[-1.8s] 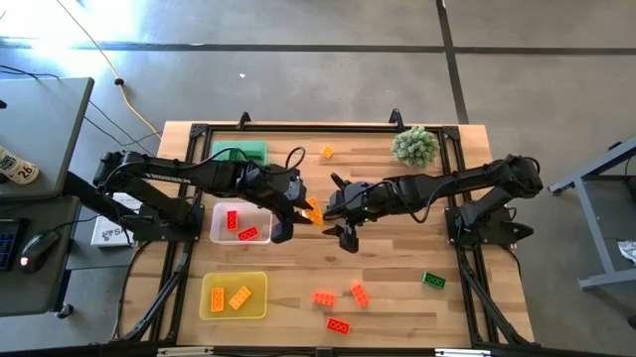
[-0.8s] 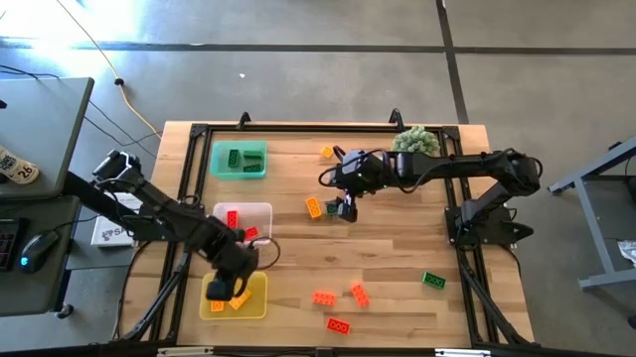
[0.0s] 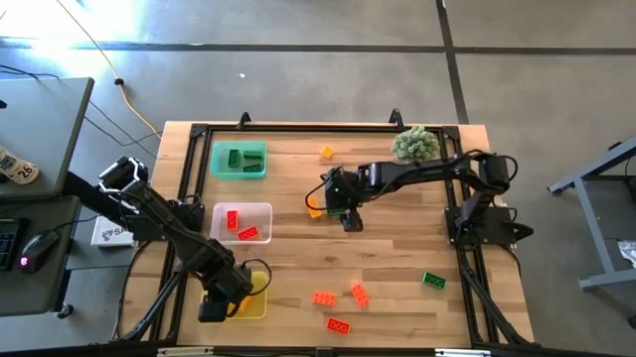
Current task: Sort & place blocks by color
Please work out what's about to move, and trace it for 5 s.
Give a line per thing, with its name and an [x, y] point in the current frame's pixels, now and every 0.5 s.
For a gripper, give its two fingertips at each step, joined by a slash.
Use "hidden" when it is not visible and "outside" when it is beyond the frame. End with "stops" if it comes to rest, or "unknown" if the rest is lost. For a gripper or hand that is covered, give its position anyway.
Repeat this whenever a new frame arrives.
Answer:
green brick: [336, 208] [336, 208] [335, 208] [335, 207] [327, 198] [315, 182] [303, 166] hidden hidden hidden hidden
robot's left gripper: [220, 291]/[219, 302] [223, 293]/[223, 304] [234, 291]/[234, 302] [250, 261]/[249, 271] [261, 214]/[260, 225] [263, 174]/[264, 183] [271, 148]/[276, 154] [280, 135]/[285, 138] [287, 141]/[292, 144] [289, 144]/[294, 147] [290, 148]/[294, 150]
robot's right gripper: [338, 219]/[336, 203] [342, 216]/[340, 201] [342, 215]/[340, 205] [343, 215]/[342, 209] [332, 208]/[332, 201] [311, 186]/[313, 180] [306, 173]/[308, 166] [302, 163]/[304, 156] [300, 158]/[303, 151] stops

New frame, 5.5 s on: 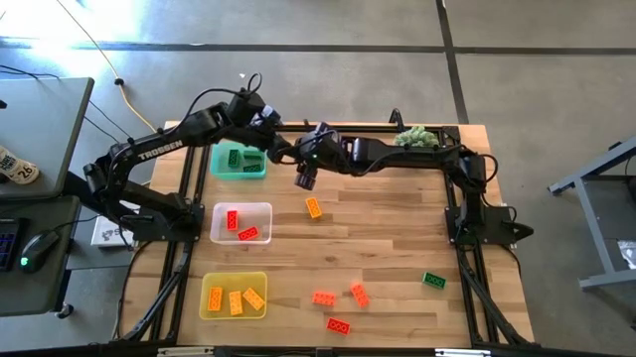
robot's left gripper: [291, 146]/[293, 148] [267, 148]/[269, 151] [242, 138]/[245, 141] [240, 144]/[243, 147] [238, 144]/[245, 151] [235, 145]/[242, 154] [235, 142]/[242, 151] [249, 158]/[255, 166] [259, 173]/[264, 177] [266, 188]/[271, 192] [271, 193]/[276, 197]
robot's right gripper: [295, 160]/[301, 147] [293, 163]/[303, 150] [288, 179]/[300, 171] [296, 190]/[309, 184] [302, 203]/[315, 197] [307, 213]/[321, 207] [312, 220]/[321, 216] [305, 217]/[310, 213] [297, 210]/[300, 204] [291, 205]/[293, 198] [287, 208]/[290, 201]

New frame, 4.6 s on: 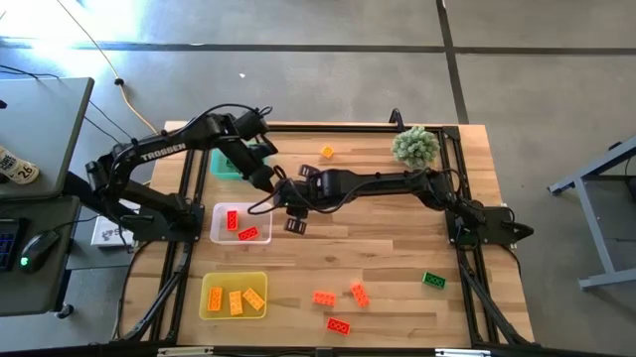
orange brick: hidden hidden hidden hidden hidden hidden hidden [234, 291] [247, 284] stops
robot's left gripper: [269, 190]/[274, 193] [270, 193]/[276, 197] [276, 197]/[279, 200] [275, 202]/[277, 205] [252, 238]/[253, 242] [227, 272]/[227, 277] [220, 284]/[219, 290] [226, 285]/[225, 295] [227, 283]/[225, 299] [230, 281]/[229, 296] [234, 277]/[234, 293]
robot's right gripper: [290, 205]/[292, 197] [288, 209]/[290, 201] [287, 205]/[289, 197] [292, 224]/[298, 209] [311, 253]/[317, 237] [318, 276]/[327, 260] [325, 285]/[339, 273] [340, 301]/[355, 291] [352, 303]/[367, 295] [356, 305]/[371, 296] [358, 306]/[365, 302]

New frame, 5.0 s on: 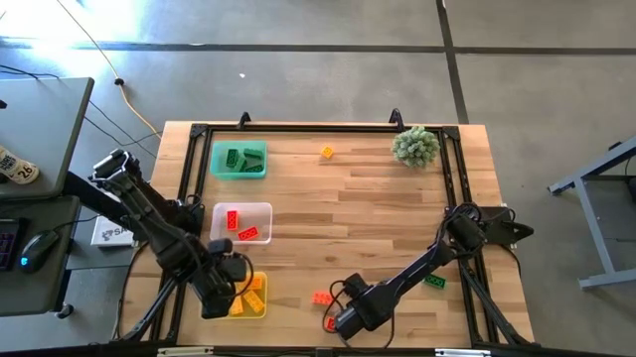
red brick: hidden hidden [312, 264] [310, 254] [307, 241] [301, 236] [294, 234] [279, 230] [259, 228] [249, 225] hidden
robot's left gripper: [234, 277]/[234, 293] [246, 266]/[248, 280] [266, 265]/[267, 278] [285, 251]/[288, 261] [295, 239]/[300, 247] [303, 232]/[308, 239] [302, 232]/[303, 235] [272, 229]/[273, 233] [242, 221]/[243, 226] [238, 219]/[239, 226] [237, 219]/[238, 229]
robot's right gripper: [358, 306]/[365, 302] [347, 300]/[352, 294] [324, 276]/[328, 268] [320, 264]/[321, 255] [316, 247]/[317, 239] [311, 235]/[312, 227] [311, 236]/[312, 224] [309, 241]/[314, 224] [319, 250]/[328, 236] [337, 273]/[348, 260] [362, 292]/[373, 279]

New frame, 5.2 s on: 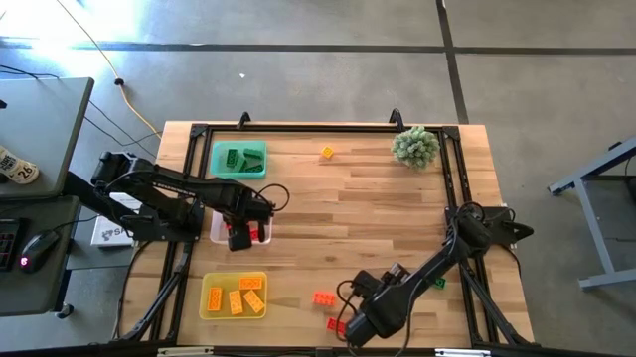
green brick: [433, 281] hidden hidden hidden hidden hidden [399, 267] [367, 236] [351, 216] [346, 203] [337, 202]
robot's left gripper: [240, 218]/[241, 229] [245, 218]/[247, 228] [245, 218]/[247, 228] [245, 217]/[248, 227] [263, 208]/[267, 219] [272, 207]/[276, 217] [291, 195]/[296, 203] [307, 172]/[313, 177] [316, 175]/[322, 178] [331, 192]/[337, 194] [330, 199]/[337, 201]
robot's right gripper: [374, 295]/[385, 282] [402, 286]/[411, 273] [420, 282]/[430, 269] [433, 285]/[440, 272] [436, 287]/[442, 274] [435, 289]/[438, 283] [399, 285]/[402, 280] [360, 253]/[364, 248] [350, 215]/[354, 209] [349, 209]/[352, 202] [337, 211]/[340, 204]

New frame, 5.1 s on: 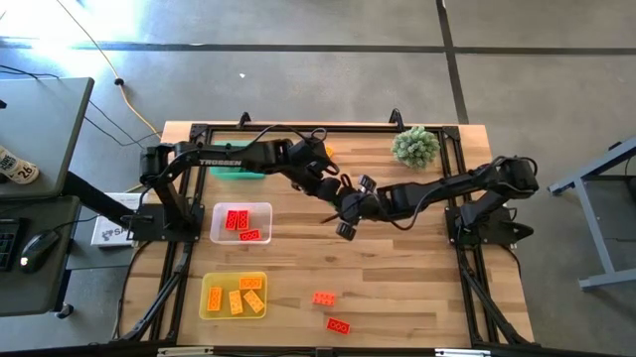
green brick: [335, 202] hidden hidden [256, 162] stops
robot's left gripper: [331, 199]/[338, 201] [333, 198]/[337, 201] [323, 199]/[325, 202] [283, 161]/[285, 165] [243, 146]/[246, 150] [238, 157]/[241, 161] [236, 152]/[243, 161] [248, 154]/[255, 163] [247, 170]/[254, 178] [245, 194]/[251, 202] [244, 200]/[250, 209]
robot's right gripper: [336, 209]/[339, 202] [333, 204]/[337, 197] [329, 219]/[338, 206] [327, 227]/[339, 216] [328, 233]/[341, 223] [329, 233]/[341, 224] [329, 249]/[341, 239] [321, 280]/[330, 266] [325, 302]/[330, 282] [323, 309]/[325, 289] [325, 311]/[328, 294]

